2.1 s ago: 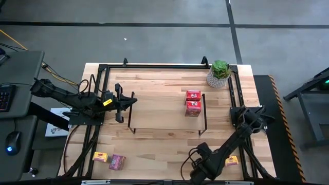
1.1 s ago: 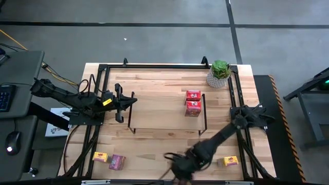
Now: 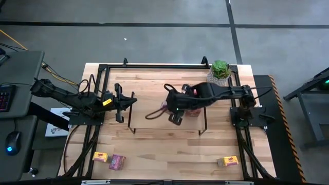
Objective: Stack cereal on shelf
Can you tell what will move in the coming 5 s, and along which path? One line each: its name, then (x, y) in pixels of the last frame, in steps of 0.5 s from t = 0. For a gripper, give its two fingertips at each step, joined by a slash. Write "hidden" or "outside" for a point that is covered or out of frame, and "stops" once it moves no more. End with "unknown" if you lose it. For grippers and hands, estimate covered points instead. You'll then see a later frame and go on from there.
robot's right gripper: (172, 108)/(174, 103) (173, 109)/(175, 105) (173, 108)/(175, 104) (172, 108)/(175, 101) (171, 109)/(175, 100) (173, 110)/(177, 100) (174, 109)/(178, 99) (167, 130)/(168, 118) (171, 129)/(171, 128) (177, 129)/(177, 129) (178, 131)/(178, 131)

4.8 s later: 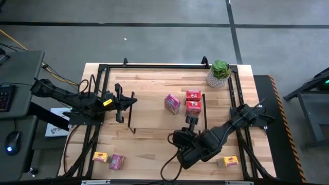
robot's right gripper: (178, 131)/(178, 131) (186, 125)/(186, 125) (170, 128)/(170, 128) (164, 119)/(164, 119) (170, 112)/(170, 112) (170, 112)/(170, 112) (168, 128)/(168, 128) (196, 131)/(196, 131) (195, 122)/(195, 122) (195, 114)/(195, 114) (197, 112)/(197, 112)

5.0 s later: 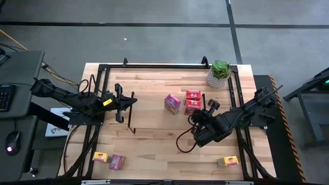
robot's left gripper: (137, 100)/(137, 100) (137, 100)/(137, 100) (137, 100)/(137, 100) (138, 100)/(138, 100) (155, 102)/(155, 103) (168, 111)/(168, 115) (173, 111)/(173, 111) (175, 108)/(175, 108) (176, 107)/(176, 107) (168, 114)/(168, 114) (161, 97)/(161, 97)
robot's right gripper: (197, 112)/(197, 112) (202, 121)/(202, 121) (217, 109)/(217, 109) (205, 128)/(205, 128) (201, 126)/(201, 126) stops

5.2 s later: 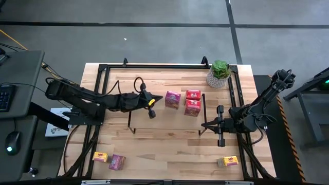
robot's left gripper: (162, 97)/(162, 97) (164, 101)/(164, 101) (165, 100)/(165, 100) (166, 103)/(166, 103) (166, 101)/(166, 101) (154, 99)/(154, 99) (132, 102)/(132, 102) stops
robot's right gripper: (202, 125)/(202, 125) (202, 125)/(202, 125) (201, 125)/(201, 125) (201, 125)/(201, 125) (201, 125)/(201, 125) (201, 125)/(201, 125) (201, 125)/(201, 125) (201, 124)/(201, 124) (190, 139)/(189, 133) (188, 149)/(187, 135) (213, 156)/(217, 145)

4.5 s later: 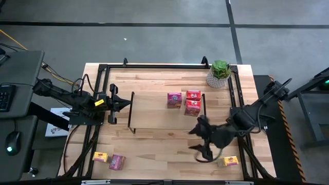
robot's right gripper: (188, 149)/(187, 135) (213, 156)/(217, 145) (222, 162)/(226, 150) (224, 169)/(225, 156) (228, 168)/(226, 155) (228, 167)/(228, 154) stops

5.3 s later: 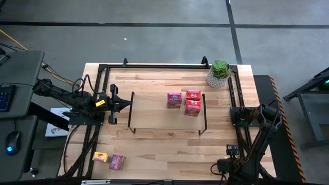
yellow cereal box: hidden (229, 161) (229, 160) (230, 157) (231, 155) (230, 154) (229, 153) hidden hidden hidden hidden
robot's right gripper: (232, 166)/(230, 154) (223, 173)/(223, 160) (219, 168)/(219, 156) (226, 167)/(223, 155) (235, 166)/(229, 155) (223, 162)/(218, 151) (212, 152)/(219, 142) (201, 157)/(209, 149) (204, 159)/(213, 151) (215, 155)/(225, 149) (226, 159)/(238, 156)

